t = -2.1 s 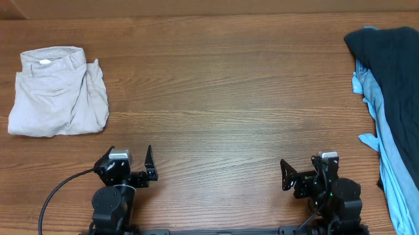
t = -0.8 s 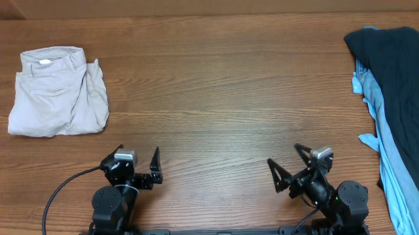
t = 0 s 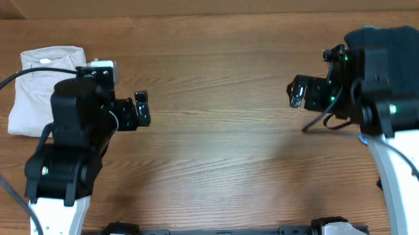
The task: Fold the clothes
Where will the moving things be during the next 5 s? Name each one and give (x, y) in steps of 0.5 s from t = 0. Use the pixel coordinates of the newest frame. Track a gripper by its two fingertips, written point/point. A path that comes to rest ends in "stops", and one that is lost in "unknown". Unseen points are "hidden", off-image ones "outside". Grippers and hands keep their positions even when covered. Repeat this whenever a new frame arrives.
black Nike T-shirt: (398, 95) (398, 95) (398, 95) (398, 95) (370, 97) (341, 100) (316, 102) (306, 104) (296, 106) (287, 108) (283, 109)
robot's left gripper: (102, 95)/(143, 93) (109, 106)/(148, 103) (114, 106)/(151, 104) (115, 107)/(152, 104) (114, 115)/(151, 113) (85, 95)/(129, 92) (87, 94)/(131, 91) (107, 98)/(146, 96) (102, 102)/(142, 101) (104, 99)/(144, 97) (165, 77)/(191, 84)
robot's right gripper: (288, 92)/(323, 95) outside outside outside (318, 67)/(318, 67) (192, 84)/(192, 84) (221, 90)/(241, 90) (212, 135)/(231, 139) (147, 116)/(147, 116) (168, 126)/(182, 124) (250, 107)/(267, 110)

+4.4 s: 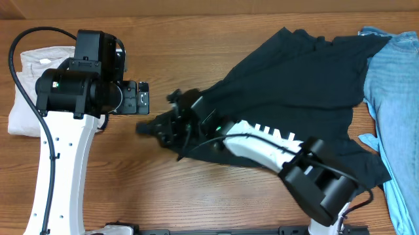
black Nike T-shirt: (288, 108) (284, 109) (280, 111) (279, 111) (276, 110) (209, 82) stops
robot's left gripper: (102, 101)/(142, 100) (145, 87)/(174, 91) (198, 81)/(210, 87) (205, 85)/(211, 88) (192, 73)/(192, 73) (114, 40)/(136, 35) (148, 54)/(169, 53) (203, 94)/(221, 99) (199, 133)/(225, 134) (207, 156)/(227, 150) (206, 143)/(220, 139)
robot's right gripper: (150, 133)/(163, 130) (239, 105)/(256, 107) (255, 117)/(272, 120) (255, 119)/(273, 122) (257, 118)/(275, 121) (261, 123)/(283, 126) (272, 121)/(294, 126) (297, 118)/(320, 131) stops

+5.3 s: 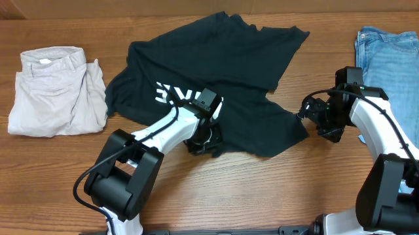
black Nike T-shirt: (209, 83) (202, 102) (194, 109) (191, 111) (194, 112) (222, 116) (240, 119) (240, 119) (238, 119) (233, 118) (229, 117)
robot's left gripper: (213, 149)/(214, 149) (143, 174)/(143, 174) (116, 174)/(116, 173) (98, 180)/(110, 172) (91, 177)/(110, 164) (93, 147)/(115, 134) (155, 117)/(163, 118) (164, 129)/(173, 130) (151, 116)/(151, 115) (150, 123)/(155, 122) (110, 100)/(113, 98)
robot's right gripper: (296, 119)/(319, 134) (286, 101)/(305, 113) (289, 79)/(304, 90) (285, 80)/(295, 92) (301, 105)/(301, 105) (343, 129)/(356, 144) (269, 59)/(269, 59) (261, 76)/(261, 76) (258, 76)/(261, 76) (264, 72)/(268, 72) (263, 82)/(269, 83)

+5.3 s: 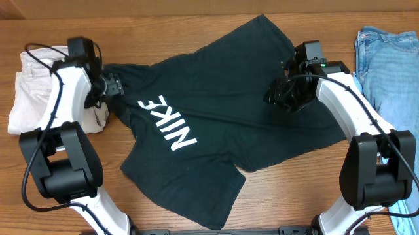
black Nike T-shirt: (226, 117) (235, 115) (244, 112) (244, 110) (244, 108) (216, 101) (216, 101) (216, 101) (215, 103) (213, 108) (210, 111)
robot's left gripper: (97, 101)/(119, 93) (129, 83)/(143, 80) (135, 77)/(151, 76) (153, 74)/(153, 74) (174, 88)/(174, 88) (120, 58)/(125, 57) (117, 44)/(131, 42) (155, 174)/(170, 170) (169, 182)/(169, 182) (141, 192)/(142, 192) (118, 182)/(118, 182)
robot's right gripper: (265, 102)/(279, 105) (264, 81)/(266, 81) (310, 72)/(310, 72) (308, 50)/(314, 53) (280, 63)/(286, 66) (279, 84)/(290, 88) (278, 109)/(301, 117) (275, 111)/(304, 120) (282, 106)/(309, 119) (302, 139)/(322, 157) (316, 158)/(316, 158)

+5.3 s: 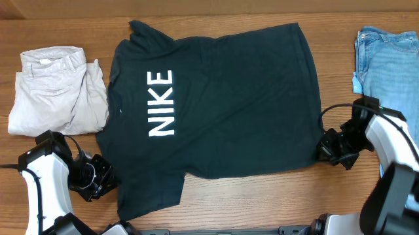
black Nike T-shirt: (209, 112) (210, 113) (210, 113) (210, 113) (210, 113) (210, 115) (209, 114) (210, 98) (210, 93) stops
robot's left gripper: (117, 185)/(120, 182) (128, 182)/(137, 173) (174, 183)/(191, 192) (171, 200)/(179, 202) (169, 192)/(169, 192) (165, 194)/(166, 194) (157, 198)/(157, 198) (156, 130)/(156, 130) (147, 109)/(165, 111) (143, 128)/(161, 127) (160, 152)/(178, 152)
robot's right gripper: (317, 162)/(317, 162) (320, 160)/(324, 163) (315, 156)/(330, 167) (315, 154)/(330, 166) (312, 153)/(332, 169) (311, 171)/(311, 171) (317, 165)/(318, 165) (312, 116)/(312, 116) (300, 96)/(307, 106) (274, 118)/(284, 125) (274, 118)/(284, 126)

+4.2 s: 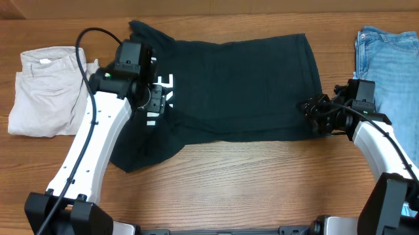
robot's left gripper: (133, 99)/(159, 102) (147, 145)/(168, 142) (159, 149)/(175, 149) (166, 160)/(166, 160) (131, 106)/(131, 106) (105, 93)/(133, 96) (137, 120)/(151, 119) (141, 132)/(153, 132) stops
robot's right gripper: (296, 106)/(303, 117) (274, 118)/(284, 125) (274, 119)/(284, 127) (274, 121)/(284, 129) (275, 121)/(285, 129) (275, 123)/(285, 131) (283, 126)/(286, 128) (277, 119)/(277, 119) (292, 112)/(293, 113) (311, 116)/(316, 123) (309, 100)/(309, 100)

